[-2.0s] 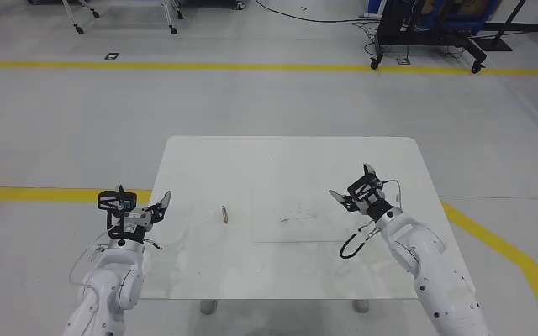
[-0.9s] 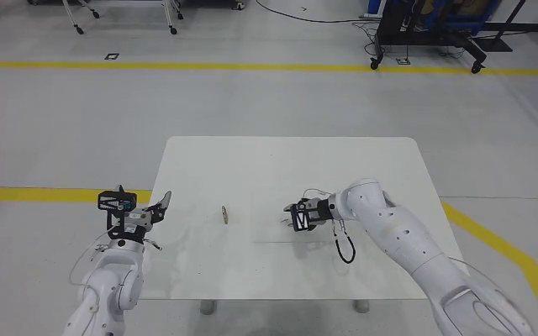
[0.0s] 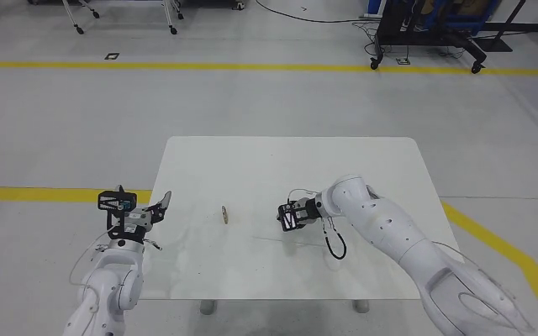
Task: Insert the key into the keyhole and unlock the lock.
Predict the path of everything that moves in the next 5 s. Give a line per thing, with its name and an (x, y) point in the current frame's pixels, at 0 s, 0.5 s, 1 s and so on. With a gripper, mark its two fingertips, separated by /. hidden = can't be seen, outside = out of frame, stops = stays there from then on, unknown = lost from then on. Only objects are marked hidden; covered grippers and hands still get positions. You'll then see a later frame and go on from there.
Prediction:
small silver key: (281, 218) (282, 210) (289, 193) (292, 184) (292, 183) (290, 183) (283, 181) (276, 179) (276, 182) stops
robot's left gripper: (122, 188)/(175, 194) (122, 188)/(176, 194) (122, 188)/(176, 194) (122, 188)/(175, 194) (197, 182)/(230, 204) (250, 185)/(245, 200) (261, 183)/(254, 203) (272, 186)/(270, 197) (273, 186)/(271, 195) (276, 190)/(276, 196) (275, 190)/(275, 190)
robot's right gripper: (279, 221)/(279, 221) (280, 212)/(280, 212) (281, 197)/(281, 196) (293, 180)/(293, 180) (293, 180)/(293, 180) (293, 180)/(293, 180) (287, 172)/(287, 171) (280, 170)/(280, 170) (277, 174)/(277, 174) stops

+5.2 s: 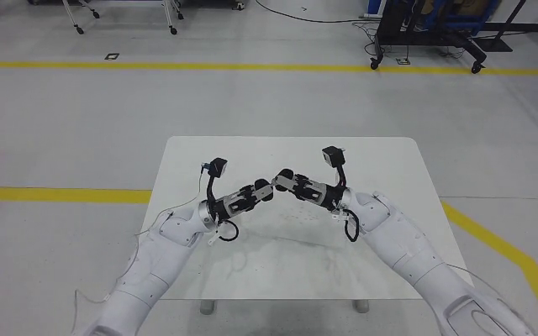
small silver key: (272, 183) (271, 182) (271, 183) (270, 185) (270, 186) (270, 188) (271, 187) (289, 173) (316, 152) stops
robot's left gripper: (272, 187)/(272, 187) (267, 182)/(267, 182) (266, 182)/(266, 182) (267, 179)/(266, 185) (266, 182)/(266, 182) (268, 184)/(268, 184) (269, 185)/(269, 185) (258, 173)/(256, 183) (206, 190)/(239, 227) (207, 203)/(239, 230) (218, 210)/(230, 218)
robot's right gripper: (275, 179)/(275, 178) (275, 181)/(275, 181) (275, 184)/(275, 184) (275, 184)/(275, 184) (275, 186)/(274, 186) (277, 192)/(274, 183) (274, 187)/(273, 187) (288, 170)/(288, 170) (324, 151)/(324, 151) stops

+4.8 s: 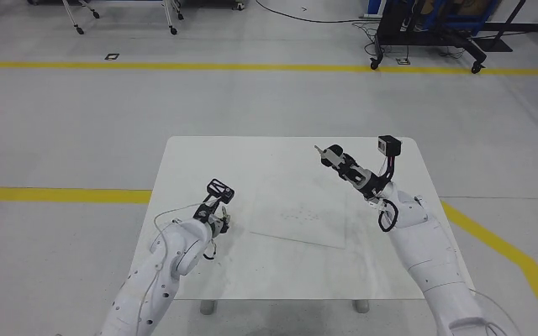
small silver key: (319, 150) (319, 150) (319, 150) (319, 150) (319, 150) (319, 150) (319, 150) (319, 150) (309, 143) (303, 139) (299, 139)
brass padlock: (224, 214) (225, 214) (228, 214) (229, 210) (227, 214) (225, 214) (228, 208) (235, 199) (253, 187) (260, 176) (259, 170)
robot's left gripper: (216, 209)/(232, 219) (221, 210)/(232, 217) (226, 214)/(227, 214) (227, 210)/(228, 210) (227, 213)/(228, 213) (225, 210)/(230, 213) (227, 204)/(227, 204) (239, 194)/(240, 194) (250, 185)/(251, 185) (261, 175)/(261, 174) (265, 167)/(264, 167)
robot's right gripper: (324, 151)/(324, 151) (324, 151)/(324, 151) (324, 151)/(324, 151) (324, 151)/(324, 151) (324, 151)/(324, 151) (324, 151)/(324, 151) (324, 151)/(324, 151) (324, 151)/(324, 151) (312, 146)/(312, 146) (316, 133)/(316, 133) (294, 144)/(294, 144)

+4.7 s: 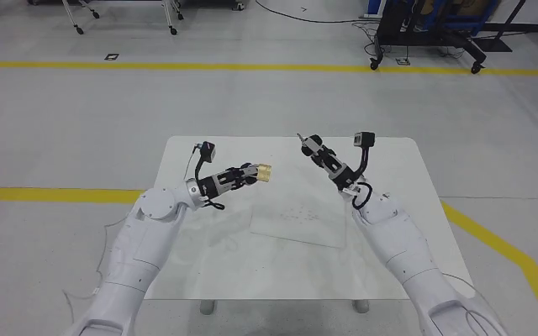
small silver key: (302, 139) (297, 139) (292, 140) (287, 140) (279, 163) (277, 172) (279, 171) (281, 172) stops
brass padlock: (261, 172) (259, 169) (257, 166) (255, 163) (261, 159) (264, 156) (264, 155) (271, 161) stops
robot's left gripper: (258, 169)/(258, 168) (267, 168)/(267, 168) (265, 161)/(264, 160) (259, 154)/(259, 154) (259, 152)/(259, 151) (267, 148)/(266, 148) (267, 148)/(267, 148) (273, 154)/(273, 154) stops
robot's right gripper: (305, 138)/(305, 138) (291, 144)/(291, 144) (278, 152)/(278, 152) (291, 139)/(291, 139) (276, 168)/(276, 168) (281, 170)/(281, 170) (282, 171)/(282, 171) stops

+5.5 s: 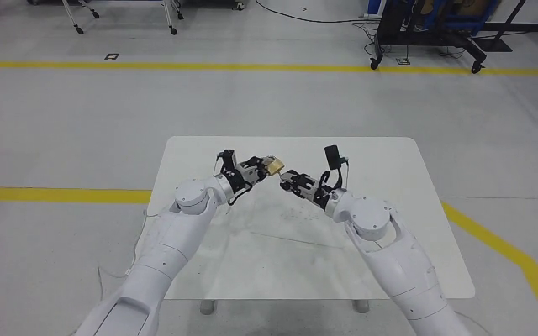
robot's right gripper: (281, 175)/(281, 175) (282, 174)/(282, 174) (285, 180)/(286, 180) (284, 179)/(284, 179) (284, 177)/(284, 177) (283, 174)/(283, 175) (285, 172)/(285, 172) (287, 169)/(287, 169) (286, 168)/(286, 168) stops

